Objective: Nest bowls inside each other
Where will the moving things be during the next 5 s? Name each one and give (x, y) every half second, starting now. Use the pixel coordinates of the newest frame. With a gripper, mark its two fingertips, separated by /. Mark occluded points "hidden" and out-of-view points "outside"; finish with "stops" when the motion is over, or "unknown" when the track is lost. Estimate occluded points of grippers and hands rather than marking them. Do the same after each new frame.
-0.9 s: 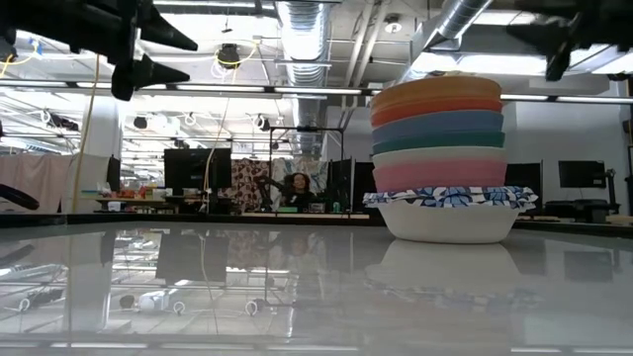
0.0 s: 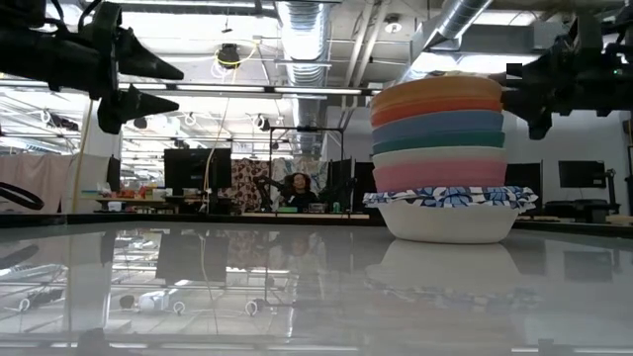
robot's left gripper: (178, 101)/(182, 74) (178, 107)/(179, 78) (180, 98)/(178, 70) (180, 101)/(179, 73) (174, 121)/(175, 96) (157, 156)/(169, 131) outside (161, 41)/(132, 1) (164, 62)/(136, 29) (169, 94)/(154, 63) (171, 101)/(163, 72)
robot's right gripper: (483, 86)/(478, 102) (495, 91)/(485, 112) (501, 86)/(490, 106) stops

